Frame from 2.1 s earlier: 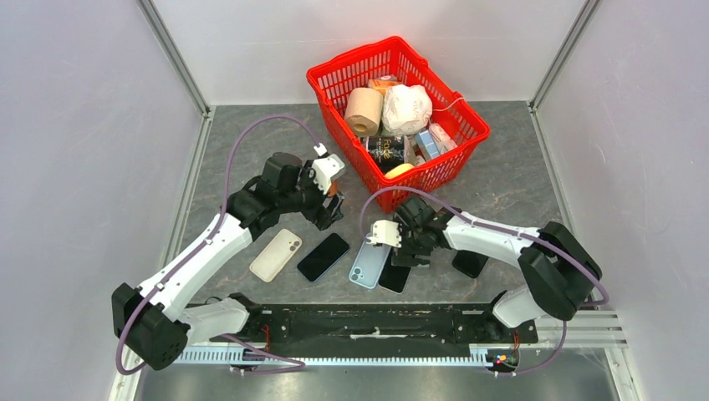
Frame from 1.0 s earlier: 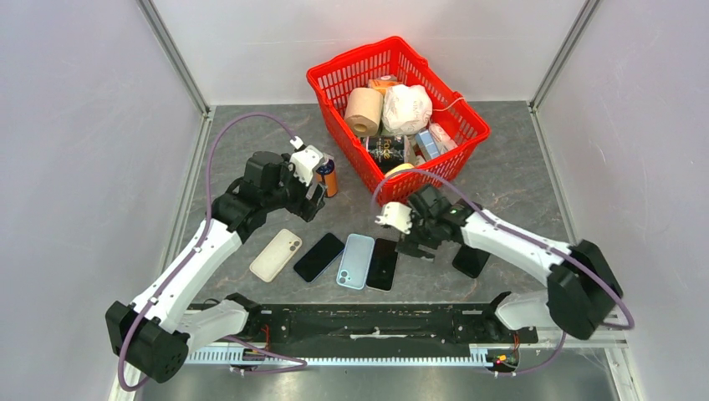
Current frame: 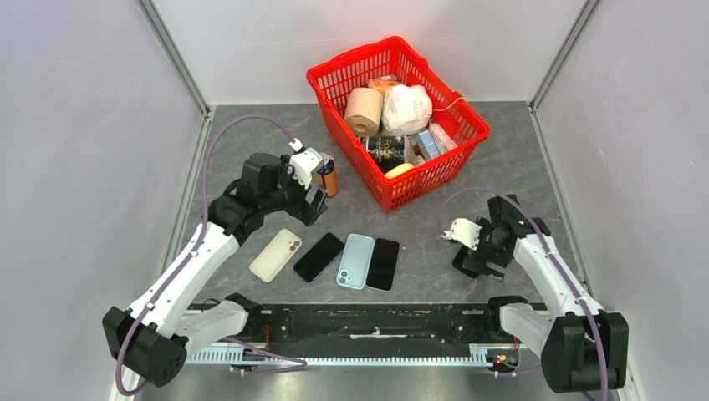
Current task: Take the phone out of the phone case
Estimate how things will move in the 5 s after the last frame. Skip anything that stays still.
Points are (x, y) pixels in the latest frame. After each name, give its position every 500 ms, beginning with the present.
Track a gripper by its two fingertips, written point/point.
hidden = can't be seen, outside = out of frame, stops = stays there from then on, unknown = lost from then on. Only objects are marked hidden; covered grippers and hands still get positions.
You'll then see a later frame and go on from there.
black phone in dark case: (474, 254) (474, 254) (474, 254) (471, 251) (468, 248) (465, 245) (466, 238) stops
robot's right gripper: (490, 274)/(498, 245) (477, 272)/(485, 244) (462, 266)/(469, 239) (483, 276)/(489, 247) (480, 276)/(487, 248) (454, 257)/(461, 230) (445, 240)/(455, 215) (461, 252)/(474, 229) (464, 251)/(475, 228) stops

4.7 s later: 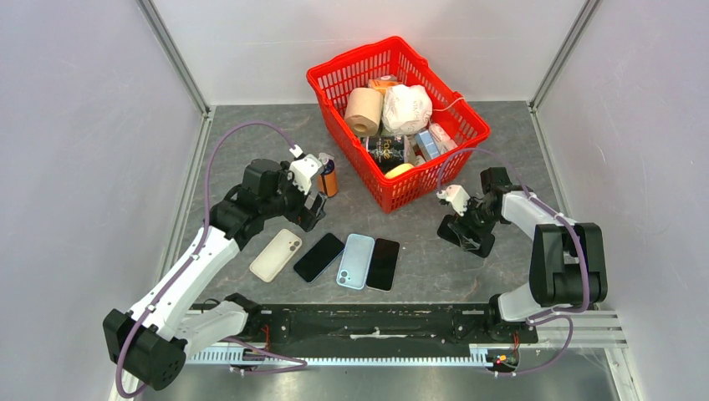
black phone in dark case: (465, 236) (464, 239) (452, 234) (418, 214) (397, 192) (392, 184) (391, 181) (389, 183) (372, 194) (366, 197) (360, 198)
robot's left gripper: (301, 192)/(324, 212) (302, 192)/(324, 212) (309, 190)/(331, 208) (339, 168)/(356, 182) (364, 168)/(376, 168) (374, 173)/(381, 170) (380, 173)/(381, 173) (378, 174)/(379, 174) (360, 189)/(361, 190) (347, 195)/(348, 197) (347, 195)/(347, 197)
robot's right gripper: (465, 246)/(474, 230) (463, 251)/(473, 235) (456, 243)/(466, 225) (419, 225)/(426, 201) (399, 200)/(406, 174) (395, 194)/(403, 168) (395, 190)/(403, 164) (392, 193)/(403, 163) (390, 192)/(402, 161) (385, 202)/(391, 172) (382, 208)/(384, 183)

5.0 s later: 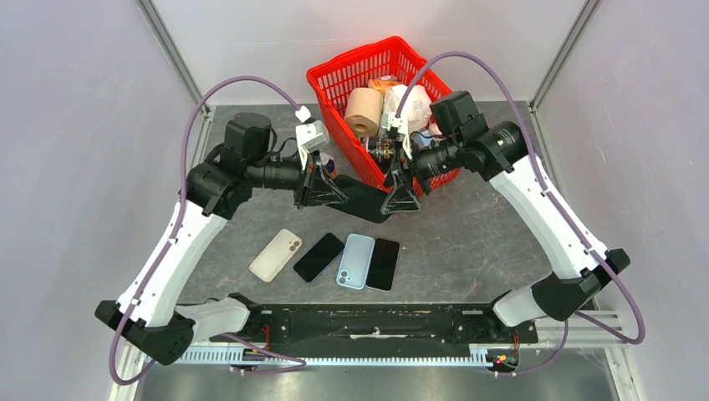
black phone in dark case: (360, 198) (359, 197) (360, 197) (363, 199) (367, 202) (375, 208) (382, 213) (382, 211) (370, 198) (373, 193) (373, 192)
robot's left gripper: (347, 195)/(347, 196) (347, 193)/(348, 195) (346, 192)/(346, 193) (347, 178)/(352, 197) (357, 176)/(358, 179) (364, 186)/(364, 187) (368, 193)/(368, 192) (369, 191)/(369, 191) (370, 189)/(370, 189) (336, 168)/(343, 178) (337, 196)/(338, 219)
robot's right gripper: (382, 209)/(383, 186) (380, 212)/(381, 197) (378, 207)/(378, 206) (381, 209)/(381, 208) (387, 210)/(387, 208) (395, 217)/(395, 215) (403, 219)/(404, 218) (406, 218)/(406, 216) (392, 204)/(392, 202) stops

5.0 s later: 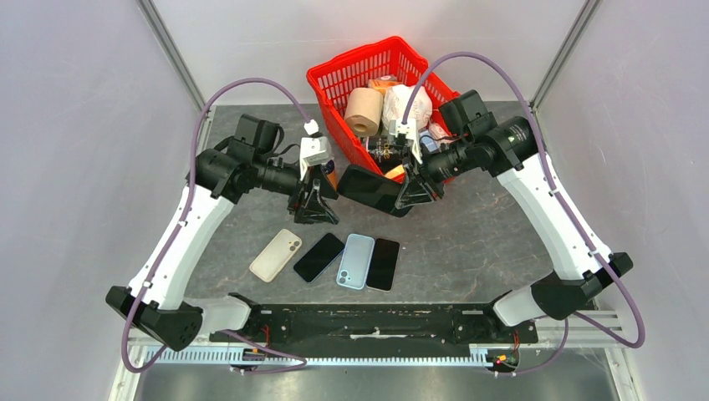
black phone in dark case: (373, 192) (373, 193) (377, 206) (377, 216) (376, 216) (374, 208) (371, 206) (372, 208) (358, 178) (363, 177) (365, 196)
robot's left gripper: (338, 197)/(339, 219) (348, 200)/(348, 206) (350, 219)/(350, 220) (344, 227)/(343, 228) (339, 221)/(339, 223) (335, 188)/(334, 223) (363, 187)/(364, 212) (369, 204)/(369, 207) (353, 176)/(353, 178) (357, 174)/(358, 176) (356, 179)/(359, 200)
robot's right gripper: (397, 202)/(397, 200) (396, 203)/(396, 202) (398, 215)/(398, 214) (396, 226)/(396, 225) (395, 226)/(395, 224) (394, 216)/(395, 214) (391, 213)/(391, 211) (393, 214)/(394, 208) (392, 184)/(399, 162) (379, 173)/(379, 173) (378, 198)/(378, 196)

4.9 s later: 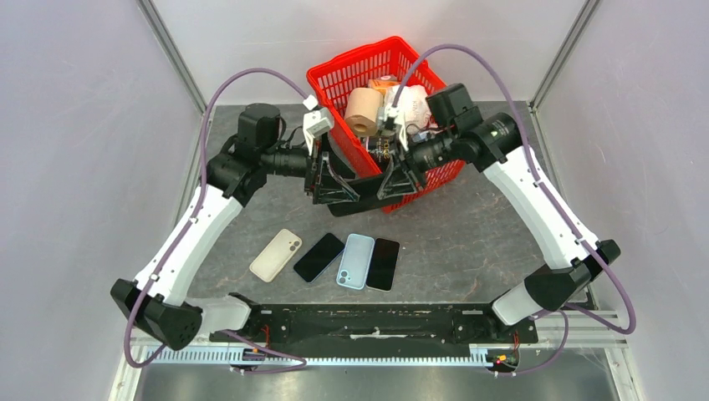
robot's left gripper: (356, 176)/(359, 196) (357, 216)/(356, 231) (357, 223)/(357, 225) (354, 212)/(355, 215) (356, 212)/(356, 215) (350, 210)/(351, 212) (348, 206)/(349, 209) (345, 204)/(346, 206) (342, 205)/(343, 208) (345, 207)/(347, 210) (340, 197)/(341, 200)
robot's right gripper: (379, 192)/(379, 191) (380, 200)/(380, 198) (378, 203)/(379, 189) (378, 178)/(380, 164) (374, 174)/(374, 173) (368, 172)/(368, 172) (368, 170)/(368, 170) (369, 171)/(368, 170) (366, 171)/(366, 171) (364, 172)/(365, 173) (387, 163)/(393, 152)

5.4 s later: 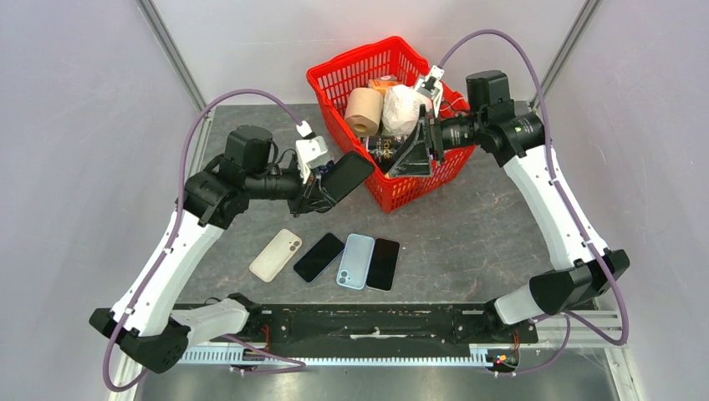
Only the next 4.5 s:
black phone in dark case: (341, 182) (348, 184) (350, 186) (354, 197) (357, 210) (359, 218) (362, 229) (362, 236) (359, 234) (355, 227)
robot's left gripper: (335, 198)/(336, 201) (345, 204)/(346, 207) (348, 207)/(348, 209) (349, 217)/(349, 219) (354, 231)/(353, 233) (356, 237)/(354, 239) (359, 252)/(357, 254) (355, 262)/(353, 263) (351, 261)/(350, 263) (341, 249)/(341, 252)
robot's right gripper: (389, 172)/(393, 157) (381, 186)/(381, 172) (376, 185)/(375, 179) (377, 195)/(377, 195) (383, 215)/(383, 215) (386, 222)/(386, 222) (392, 236)/(392, 236) (390, 242)/(390, 242) (386, 234)/(386, 234) (375, 222)/(375, 222)

